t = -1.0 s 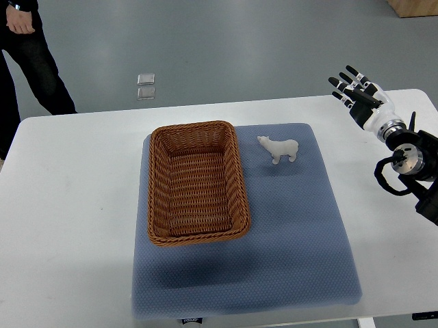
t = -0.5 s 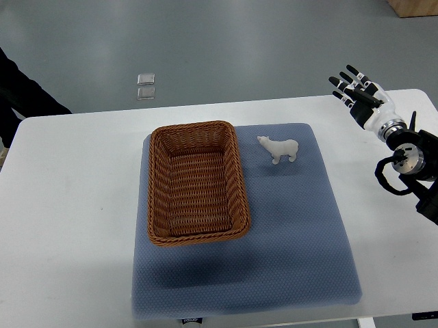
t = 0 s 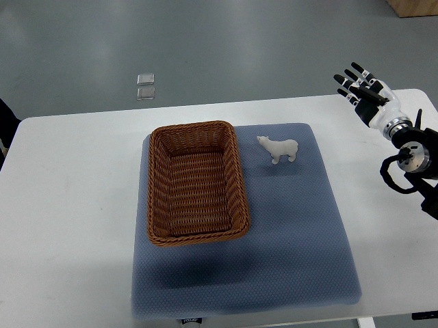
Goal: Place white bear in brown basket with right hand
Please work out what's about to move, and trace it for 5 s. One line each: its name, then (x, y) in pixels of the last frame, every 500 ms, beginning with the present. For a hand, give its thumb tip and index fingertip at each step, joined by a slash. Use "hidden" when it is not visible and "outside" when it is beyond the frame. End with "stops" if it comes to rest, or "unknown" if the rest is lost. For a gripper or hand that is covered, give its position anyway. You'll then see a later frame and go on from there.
white toy bear: (279, 149) (279, 149) (279, 149) (279, 149) (279, 149) (279, 149) (279, 149) (279, 140) (244, 115) (190, 151) (184, 173)
black and white robot hand: (335, 77)/(352, 64) (336, 71)/(353, 57) (318, 87)/(330, 60) (300, 103)/(308, 64) (286, 145)/(273, 101) (286, 158)/(270, 124) (285, 161)/(270, 136) (284, 150)/(275, 130) (251, 124)/(240, 103) (208, 157)/(186, 134) (209, 167)/(181, 138)

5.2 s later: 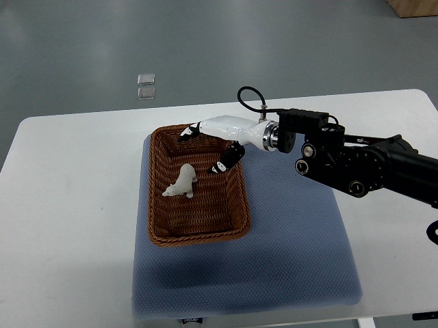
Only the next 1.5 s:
black and white robot hand: (209, 171)/(179, 140) (230, 113)/(220, 71) (285, 72)/(304, 47) (312, 73)/(333, 64)

